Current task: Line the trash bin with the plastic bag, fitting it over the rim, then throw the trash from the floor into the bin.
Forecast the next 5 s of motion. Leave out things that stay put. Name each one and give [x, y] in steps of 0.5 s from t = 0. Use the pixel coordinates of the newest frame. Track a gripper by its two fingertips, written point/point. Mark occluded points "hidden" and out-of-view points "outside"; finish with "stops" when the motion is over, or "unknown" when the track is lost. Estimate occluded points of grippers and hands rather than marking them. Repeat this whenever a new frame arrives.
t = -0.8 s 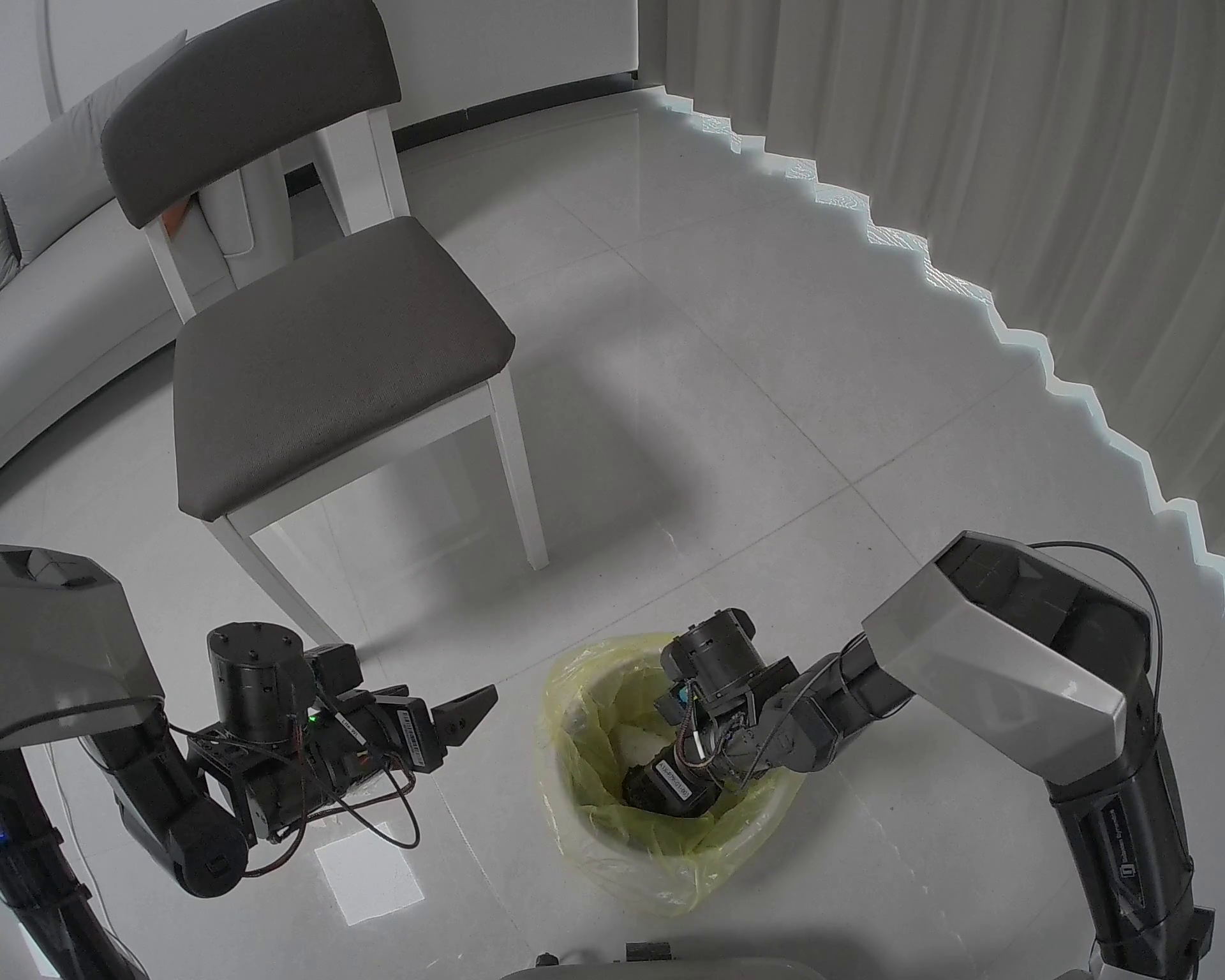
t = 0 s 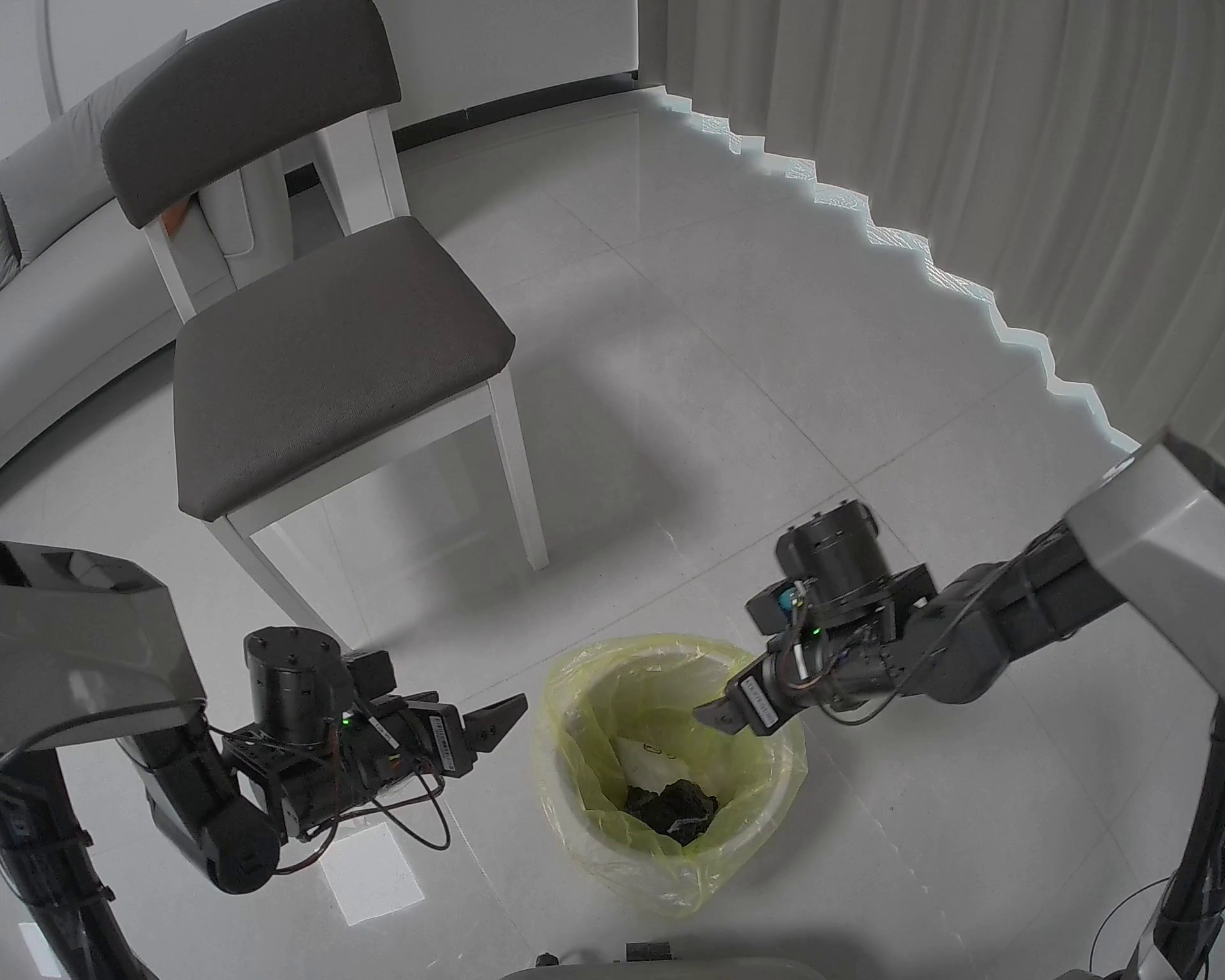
robot's left gripper: [439, 702]/[524, 710] [484, 675]/[564, 680] [496, 657]/[572, 665] [477, 662]/[551, 672] [432, 655]/[510, 657] [503, 689]/[599, 712] [523, 684]/[611, 724] [506, 712]/[586, 761] [459, 722]/[543, 764] [462, 678]/[557, 705] [289, 517]/[388, 516]
robot's right gripper: [701, 711]/[778, 654] [840, 638]/[927, 586] [915, 646]/[1000, 594] [927, 651]/[1012, 597] [933, 657]/[1017, 605] [936, 680]/[1020, 624] [933, 699]/[1016, 639] [933, 705]/[1015, 642] [935, 715]/[1016, 650] [960, 711]/[1041, 648] [1091, 704]/[1165, 658]

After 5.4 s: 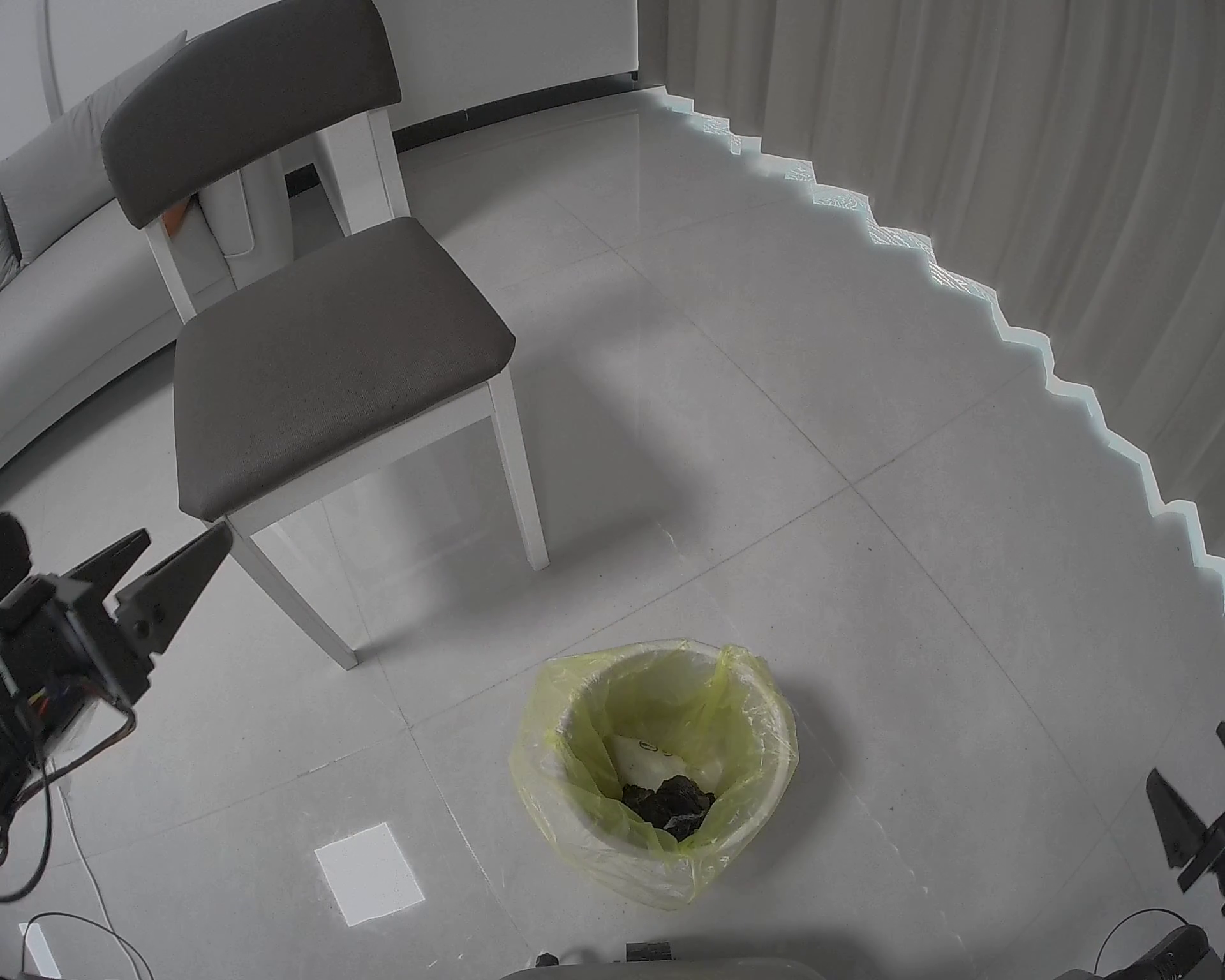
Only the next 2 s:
robot's left gripper: [150, 544]/[230, 546] [50, 654]/[110, 676] [33, 768]/[96, 801] [44, 812]/[122, 841] [65, 822]/[153, 869]
robot's right gripper: [1157, 768]/[1221, 727] [1159, 822]/[1221, 782] stops

